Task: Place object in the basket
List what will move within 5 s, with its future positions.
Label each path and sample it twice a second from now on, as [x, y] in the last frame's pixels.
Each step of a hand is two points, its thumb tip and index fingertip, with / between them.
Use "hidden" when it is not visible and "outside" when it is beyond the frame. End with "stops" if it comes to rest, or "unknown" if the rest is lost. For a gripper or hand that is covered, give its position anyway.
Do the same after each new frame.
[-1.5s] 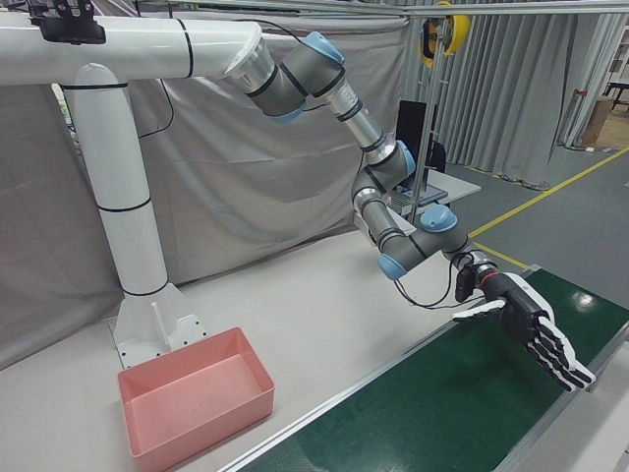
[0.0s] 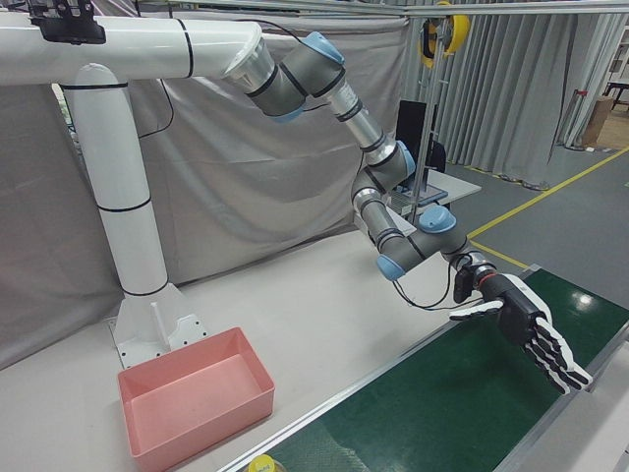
plastic drink bottle with yellow cap: [263, 470] [277, 470] [291, 470] [303, 470] [316, 470] [329, 469] [339, 462] [348, 454] [358, 447] [368, 440] [366, 421]
five-fingered robot hand: [451, 317]/[590, 381] [411, 338]/[545, 405] [385, 350]/[517, 425] [372, 354]/[505, 441] [359, 357]/[494, 457] [350, 369]/[485, 470] [338, 376]/[466, 470] [328, 382]/[445, 470] [325, 388]/[425, 470] [322, 394]/[405, 470] [323, 394]/[382, 449]

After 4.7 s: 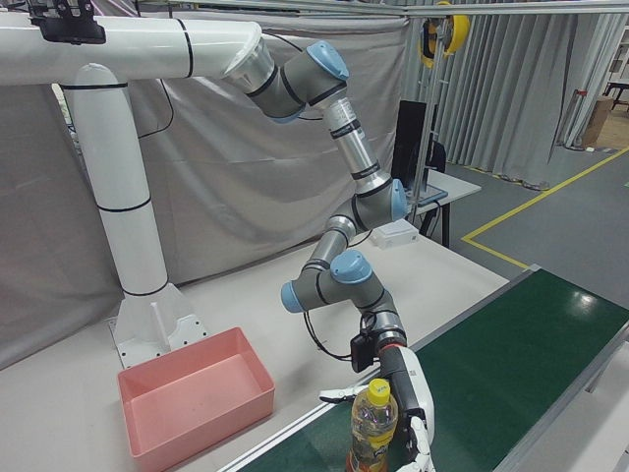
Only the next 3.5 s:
plastic drink bottle with yellow cap: [371, 438] [364, 412] [355, 386] [311, 373] [271, 356] [232, 338] [198, 323] [216, 326]
five-fingered robot hand: [320, 396]/[397, 470] [324, 393]/[373, 435] [326, 390]/[349, 399] [279, 373]/[298, 384] [243, 358]/[254, 369] [211, 343]/[212, 352] [182, 329]/[175, 337] [200, 324]/[196, 334]

